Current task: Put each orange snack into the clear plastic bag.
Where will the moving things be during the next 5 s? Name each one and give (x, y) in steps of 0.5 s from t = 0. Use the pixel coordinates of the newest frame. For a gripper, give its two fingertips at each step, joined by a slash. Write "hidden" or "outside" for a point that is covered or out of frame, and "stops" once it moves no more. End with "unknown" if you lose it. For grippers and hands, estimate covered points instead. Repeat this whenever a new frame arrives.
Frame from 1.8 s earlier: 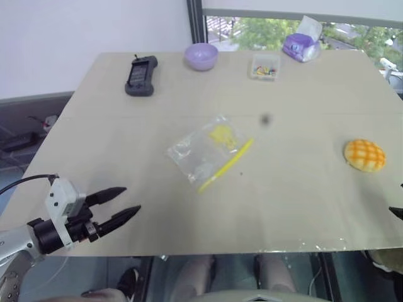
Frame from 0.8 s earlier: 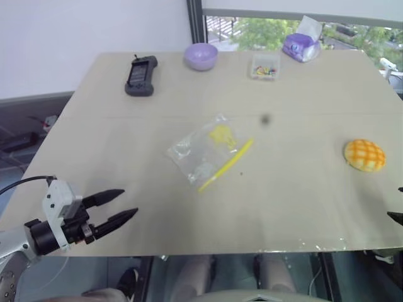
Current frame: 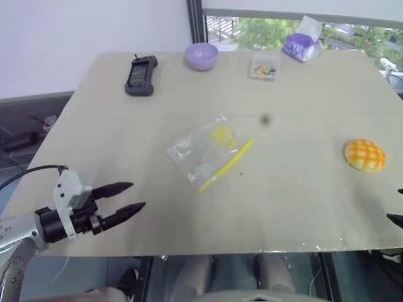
clear plastic bag with yellow zipper: (210, 152) (210, 152) (210, 152) (212, 152) (215, 152) (220, 147) (227, 141) (234, 138) (244, 144) (247, 151) (245, 151)
left gripper: (133, 184)/(145, 203) (142, 181)/(153, 201) (147, 177)/(159, 195) (155, 167)/(167, 187) (172, 157)/(178, 178) (188, 151)/(189, 167) (199, 147)/(198, 153) (206, 144)/(206, 147) (210, 145)/(210, 148) (211, 147)/(212, 150) (213, 146)/(214, 149)
right gripper: (397, 191)/(386, 215) (395, 186)/(384, 210) (392, 182)/(380, 206) (386, 176)/(375, 200) (375, 169)/(367, 195) (370, 166)/(363, 196) (369, 166)/(362, 198) (363, 166)/(355, 198) (336, 157)/(323, 183) (302, 145)/(290, 171) (285, 142)/(275, 168)

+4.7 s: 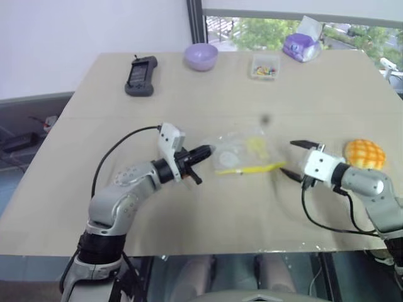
clear plastic bag with yellow zipper: (245, 152) (244, 150) (245, 147) (242, 144) (237, 148) (238, 135) (234, 133) (231, 134) (230, 127) stops
left gripper: (212, 147)/(213, 150) (213, 145)/(215, 148) (214, 144)/(215, 147) (212, 149)/(214, 155) (207, 162)/(211, 174) (207, 151)/(213, 163) (212, 140)/(219, 152) (218, 145)/(224, 157) (209, 139)/(215, 152) (209, 139)/(215, 151) (210, 140)/(214, 148)
right gripper: (290, 142)/(280, 168) (282, 142)/(272, 168) (277, 149)/(275, 159) (275, 146)/(275, 150) (274, 136)/(274, 141) (274, 130)/(274, 134) (264, 131)/(264, 135) (259, 129)/(260, 132) (252, 128)/(253, 131) (246, 130)/(247, 133) (253, 129)/(253, 137)

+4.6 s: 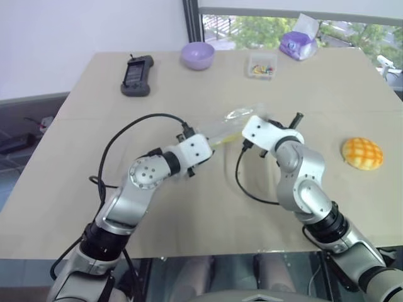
left gripper: (209, 138)/(215, 150) (210, 140)/(214, 148) (211, 141)/(214, 146) (214, 143)/(215, 145) (217, 142)/(218, 144) (217, 143)/(218, 145) (217, 144)/(218, 146) stops
right gripper: (246, 130)/(246, 133) (255, 129)/(255, 138) (265, 129)/(263, 144) (273, 135)/(265, 147) (236, 140)/(235, 143) (234, 138)/(234, 141) (231, 137)/(232, 140) (232, 140)/(233, 143) (234, 141)/(236, 144) (245, 135)/(246, 141) (240, 145)/(241, 149)

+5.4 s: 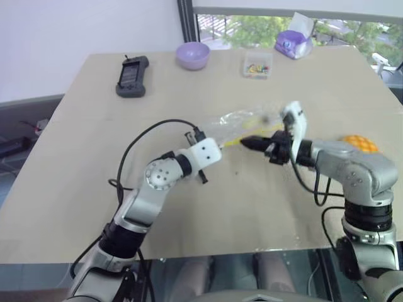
clear plastic bag with yellow zipper: (240, 127) (239, 128) (234, 129) (230, 128) (231, 130) (232, 132) (236, 133) (240, 135) stops
orange crosshatched bun: (359, 151) (359, 151) (359, 151) (359, 151) (358, 150) (358, 150) (360, 152) (363, 154) (364, 155) (364, 156) (363, 159)
right gripper: (240, 140)/(241, 142) (237, 140)/(238, 143) (240, 142)/(241, 144) (236, 137)/(237, 146) (239, 134)/(237, 143) (241, 122)/(238, 145) (288, 117)/(275, 139) (360, 115)/(333, 127) (364, 146)/(346, 149) (361, 150)/(347, 152) (360, 154)/(353, 156)

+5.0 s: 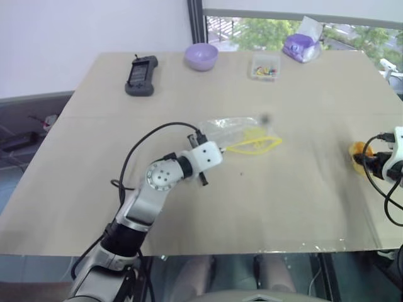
clear plastic bag with yellow zipper: (240, 135) (240, 135) (240, 135) (241, 136) (236, 140) (234, 141) (233, 140) (239, 142) (239, 142) (243, 143) (246, 146)
orange crosshatched bun: (363, 159) (363, 159) (305, 138) (279, 141) (251, 142) (247, 141) (243, 138) (250, 135) (249, 136) (253, 140) (259, 146)
left gripper: (224, 148)/(225, 150) (224, 148)/(225, 150) (224, 148)/(225, 150) (229, 149)/(229, 151) (235, 148)/(236, 150) (242, 152)/(243, 155) (248, 156)/(249, 159) (250, 158)/(251, 161) (251, 158)/(252, 162) (251, 157)/(253, 161) (251, 152)/(253, 155)
right gripper: (360, 154)/(353, 156) (360, 155)/(356, 158) (305, 130)/(298, 140) (280, 134)/(274, 144) (253, 137)/(249, 146) (248, 136)/(246, 146) (246, 135)/(245, 143) (254, 129)/(253, 142) (254, 127)/(253, 146) (261, 125)/(256, 150) (271, 128)/(257, 148)

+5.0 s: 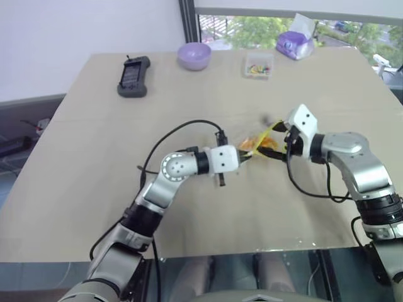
clear plastic bag with yellow zipper: (246, 146) (254, 151) (256, 150) (254, 148) (272, 104) (268, 141) (272, 146) (272, 146) (270, 146) (268, 144) (268, 143)
orange crosshatched bun: (259, 146) (260, 152) (261, 152) (261, 150) (271, 106) (266, 140) (268, 144) stops
left gripper: (251, 152)/(253, 155) (251, 151)/(252, 154) (251, 151)/(252, 154) (251, 151)/(252, 154) (246, 89)/(247, 93) (242, 131)/(246, 142) (239, 129)/(250, 153) (245, 141)/(249, 151) (249, 146)/(250, 149) (256, 145)/(257, 148) (257, 147)/(258, 149)
right gripper: (271, 128)/(257, 148) (305, 147)/(301, 173) (293, 135)/(289, 160) (292, 143)/(291, 147) (315, 79)/(314, 84) (309, 128)/(302, 151) (287, 138)/(282, 163) (287, 135)/(281, 160) (284, 137)/(278, 162) (271, 147)/(266, 171) (269, 140)/(263, 164)

